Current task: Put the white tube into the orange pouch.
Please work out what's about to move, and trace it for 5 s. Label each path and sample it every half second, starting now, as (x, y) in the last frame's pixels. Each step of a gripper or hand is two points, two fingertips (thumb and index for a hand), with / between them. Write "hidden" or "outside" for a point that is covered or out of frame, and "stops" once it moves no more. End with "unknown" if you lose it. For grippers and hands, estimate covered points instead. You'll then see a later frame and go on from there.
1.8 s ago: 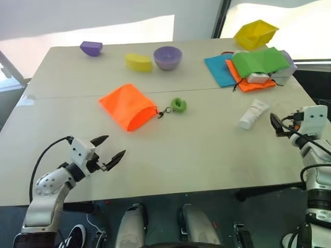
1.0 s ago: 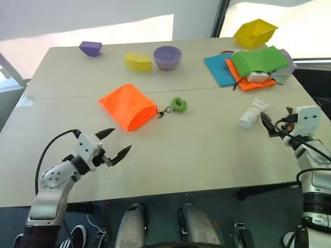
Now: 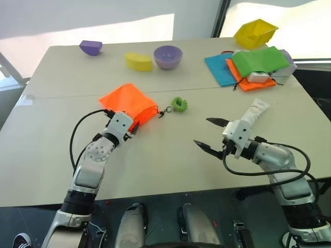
white tube: (253, 114) (253, 114) (253, 114) (253, 114) (253, 113) (243, 111) (211, 117) (195, 127) (196, 129) (185, 134) (171, 139)
left gripper: (122, 111)/(139, 121) (127, 119)/(138, 125) (133, 127)/(137, 128) (136, 123)/(139, 124) (137, 125)/(140, 126) (138, 125)/(141, 126) (138, 125)/(141, 126) (139, 125)/(142, 126) (140, 127)/(143, 128) (137, 128)/(140, 129) (133, 128)/(136, 129)
right gripper: (193, 140)/(206, 119) (212, 130)/(228, 113) (230, 121)/(251, 107) (240, 114)/(261, 111) (241, 114)/(258, 116) (233, 115)/(246, 116) (210, 125)/(219, 121) (196, 136)/(205, 130) (203, 144)/(211, 137) (196, 148)/(203, 139) (184, 150)/(190, 140)

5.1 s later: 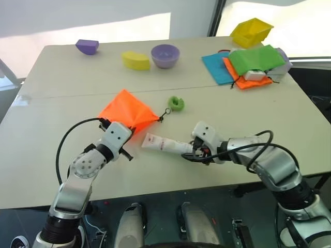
white tube: (167, 145) (164, 138) (167, 138) (168, 140) (168, 142) (168, 143) (169, 144) (164, 142) (159, 134) (150, 128) (140, 123)
left gripper: (132, 127)/(136, 128) (131, 130)/(134, 131) (124, 128)/(126, 129) (122, 126)/(124, 127) (125, 126)/(127, 127) (128, 127)/(130, 128) (130, 127)/(132, 128) (131, 128)/(134, 129) (134, 127)/(136, 128) (137, 127)/(139, 128) (141, 127)/(143, 128)
right gripper: (181, 155)/(187, 145) (176, 147)/(183, 137) (180, 148)/(186, 138) (181, 151)/(187, 138) (180, 156)/(186, 138) (179, 158)/(186, 137) (182, 152)/(187, 138) (177, 151)/(183, 138) (171, 144)/(177, 132) (161, 139)/(167, 128) (150, 136)/(155, 125)

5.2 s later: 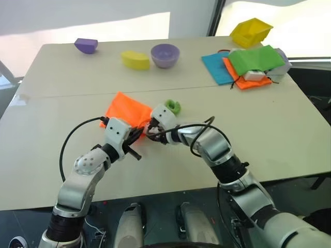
white tube: (136, 121) hidden hidden (126, 121) (125, 121) (125, 122) (126, 122) hidden hidden hidden hidden
orange drawstring pouch: (127, 115) (123, 115) (125, 116) (124, 118) (124, 119) (124, 120) (126, 121) (127, 122) (131, 122) stops
green plush ring keychain: (173, 107) (171, 108) (171, 109) (170, 108) (169, 108) (172, 112) (186, 127) (188, 124) (189, 112) (187, 109) (186, 106)
left gripper: (142, 127)/(144, 128) (141, 129)/(143, 130) (141, 131)/(143, 132) (135, 137)/(137, 139) (131, 140)/(133, 142) (129, 140)/(131, 142) (123, 139)/(126, 143) (131, 126)/(140, 141) (159, 112)/(166, 127) (175, 117)/(180, 128) (176, 119)/(178, 125)
right gripper: (145, 134)/(151, 124) (131, 134)/(137, 124) (135, 140)/(141, 122) (160, 123)/(166, 112) (170, 111)/(173, 106) (172, 114)/(175, 111) (186, 130)/(189, 128) (189, 126)/(191, 124) (189, 115)/(192, 113) (187, 112)/(190, 110) (186, 110)/(189, 107)

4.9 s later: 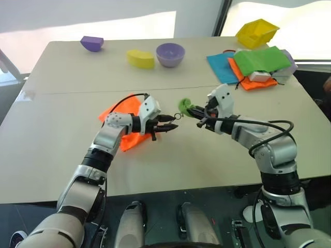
green plush ring keychain: (186, 107) (185, 104) (184, 101) (187, 97) (187, 96) (186, 95) (187, 95) (186, 95) (188, 91) (191, 84) (201, 84)
left gripper: (176, 118)/(178, 126) (175, 121)/(176, 123) (175, 122)/(176, 125) (174, 121)/(176, 126) (176, 121)/(178, 126) (177, 123)/(178, 127) (176, 120)/(179, 128) (175, 122)/(176, 126) (173, 125)/(174, 128) (169, 130)/(170, 132) (163, 137)/(164, 140)
right gripper: (186, 110)/(189, 108) (186, 107)/(188, 105) (187, 101)/(189, 99) (190, 97)/(193, 96) (190, 96)/(192, 94) (189, 96)/(192, 94) (189, 96)/(192, 94) (189, 96)/(192, 94) (191, 91)/(194, 89) (195, 83)/(199, 81) (207, 81)/(209, 79)
human hand: (324, 87)/(326, 92) (297, 79)/(302, 85) (305, 86)/(309, 93) (324, 103)/(326, 108) outside (309, 90)/(313, 96) (297, 79)/(303, 86) (296, 78)/(303, 86) outside outside outside

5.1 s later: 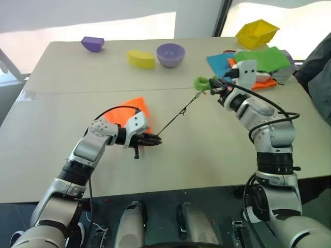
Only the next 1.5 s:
green plush ring keychain: (203, 84) (208, 98) (203, 115) (204, 125)
left gripper: (161, 139)/(162, 142) (165, 137)/(167, 144) (139, 126)/(149, 137) (106, 117)/(122, 129)
right gripper: (209, 81)/(212, 79) (212, 100)/(214, 97) (203, 120)/(209, 112) (203, 134)/(215, 120)
human hand: outside outside (305, 86)/(311, 93) (319, 97)/(323, 102)

